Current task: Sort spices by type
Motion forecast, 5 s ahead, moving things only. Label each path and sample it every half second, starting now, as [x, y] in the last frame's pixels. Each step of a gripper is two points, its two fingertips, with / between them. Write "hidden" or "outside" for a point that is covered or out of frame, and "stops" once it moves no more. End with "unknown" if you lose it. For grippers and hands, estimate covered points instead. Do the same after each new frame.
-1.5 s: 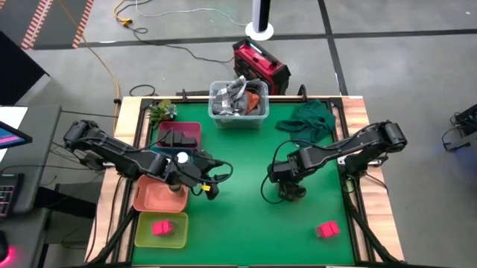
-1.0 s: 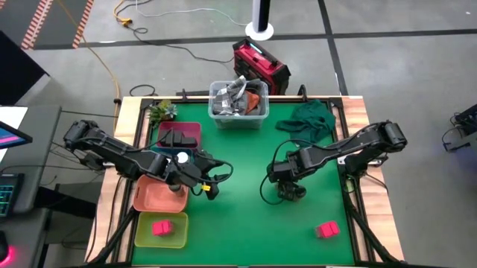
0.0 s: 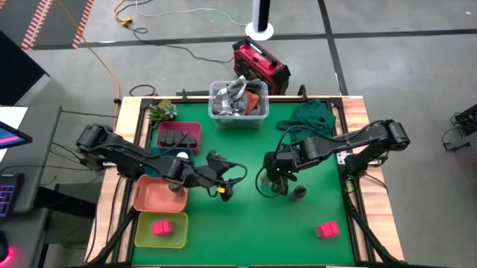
black-lidded brown spice jar: [268, 178] [268, 178] [267, 177] [267, 177] [266, 177] [265, 177] [251, 175] [228, 183] [196, 190] [174, 192] [162, 194]
robot's left gripper: [236, 167]/[242, 179] [256, 168]/[261, 184] [255, 167]/[260, 182] [257, 171]/[261, 185] [260, 173]/[263, 182] [259, 174]/[262, 181] [252, 172]/[255, 179] [229, 182]/[232, 190] [195, 189]/[199, 197] [172, 190]/[177, 197] [162, 189]/[167, 196]
robot's right gripper: [270, 180]/[272, 169] [266, 181]/[267, 169] [264, 181]/[265, 169] [263, 181]/[264, 169] [262, 181]/[263, 169] [261, 183]/[262, 169] [266, 179]/[267, 160] [267, 173]/[270, 155] [267, 175]/[270, 156] [264, 175]/[267, 157] [264, 172]/[266, 154]

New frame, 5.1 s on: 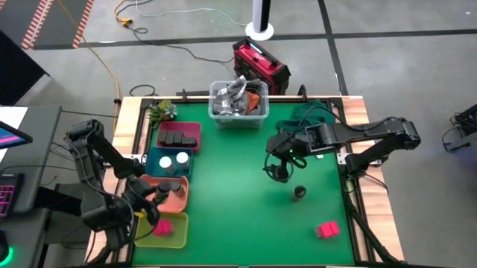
robot's right gripper: [263, 169]/[266, 151] [245, 161]/[252, 146] [232, 170]/[242, 159] [214, 178]/[223, 168] [197, 182]/[205, 171] [199, 185]/[206, 172] [200, 190]/[207, 177] stops

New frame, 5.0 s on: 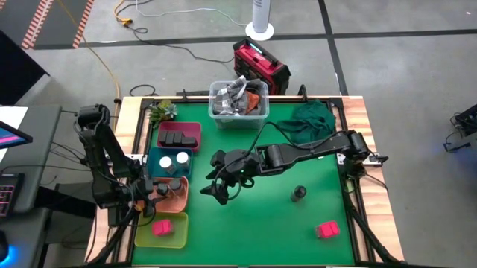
robot's left gripper: [166, 184]/[168, 197] [165, 183]/[166, 195] [166, 179]/[167, 192] [170, 165]/[173, 178] [170, 154]/[174, 167] [173, 155]/[177, 169] [175, 154]/[180, 167] [176, 156]/[180, 170] [177, 160]/[180, 173] [179, 165]/[181, 179] [189, 160]/[194, 173]
robot's right gripper: [201, 192]/[207, 178] [201, 192]/[207, 178] [212, 184]/[219, 171] [267, 187]/[277, 173] [283, 191]/[293, 177] [293, 192]/[306, 182] [296, 197]/[308, 186] [295, 201]/[308, 190] [293, 200]/[303, 189] [290, 197]/[296, 188] [273, 189]/[280, 181]

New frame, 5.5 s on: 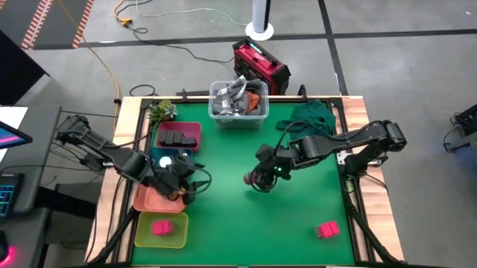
black-lidded red spice jar: [253, 178] [234, 179] [216, 179] [216, 179] [216, 179] [214, 181] [203, 179] [197, 177] [195, 177] [193, 177] [191, 178]
robot's left gripper: [205, 168]/[208, 181] [218, 169]/[222, 182] [219, 171]/[222, 187] [219, 173]/[221, 185] [219, 175]/[220, 184] [214, 179]/[216, 188] [203, 179]/[205, 187] [196, 175]/[198, 184] [198, 177]/[200, 186] [197, 176]/[198, 186] [195, 174]/[196, 183]
robot's right gripper: [255, 178]/[261, 169] [235, 180]/[241, 170] [219, 181]/[224, 169] [220, 181]/[225, 170] [218, 187]/[223, 172] [229, 183]/[234, 164] [222, 187]/[225, 169] [205, 182]/[209, 165] [198, 178]/[201, 160] [205, 178]/[209, 161] [199, 174]/[203, 157]

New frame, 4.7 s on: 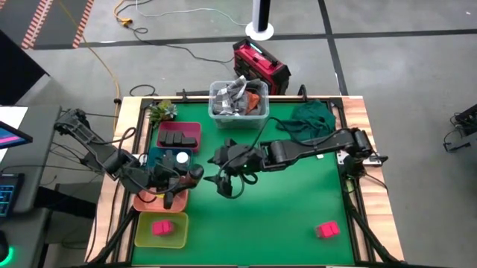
black-lidded red spice jar: [192, 177] [190, 179] [188, 181] [179, 186] [173, 194] [175, 199] [177, 201] stops
robot's left gripper: [195, 174]/[196, 184] [195, 174]/[196, 183] [195, 174]/[196, 184] [181, 182]/[181, 191] [176, 194]/[176, 204] [179, 196]/[180, 206] [179, 197]/[181, 207] [178, 197]/[180, 209] [179, 203]/[179, 215] [178, 200]/[179, 213] [179, 186]/[181, 198]
robot's right gripper: [204, 177]/[208, 160] [195, 172]/[200, 155] [193, 174]/[198, 157] [204, 171]/[209, 155] [208, 169]/[214, 154] [208, 169]/[214, 154] [208, 170]/[214, 155] [208, 170]/[214, 155] [208, 170]/[214, 155] [210, 170]/[215, 155] [247, 195]/[251, 179]

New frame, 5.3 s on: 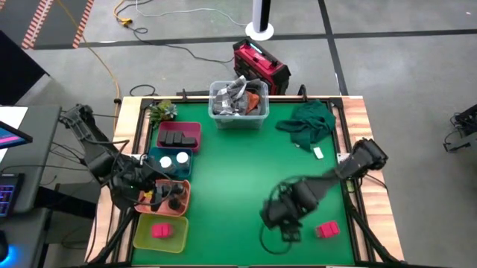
pink-lidded spice container: [327, 230] hidden [327, 230] [327, 230] [327, 230] [327, 230] hidden hidden hidden [265, 208] [238, 197]
robot's left gripper: [179, 178]/[181, 189] [181, 172]/[183, 184] [182, 169]/[185, 180] [182, 167]/[185, 178] [182, 168]/[185, 178] [182, 168]/[185, 179] [182, 170]/[185, 181] [181, 174]/[184, 184] [182, 174]/[184, 186] [188, 172]/[192, 183] [207, 181]/[210, 194]
robot's right gripper: [282, 225]/[282, 207] [322, 241]/[324, 223] [339, 239]/[337, 220] [337, 235]/[335, 217] [338, 237]/[335, 219] [339, 240]/[336, 221] [335, 241]/[330, 220] [332, 239]/[329, 222] [316, 233]/[313, 219] [280, 216]/[279, 202] [235, 201]/[236, 188]

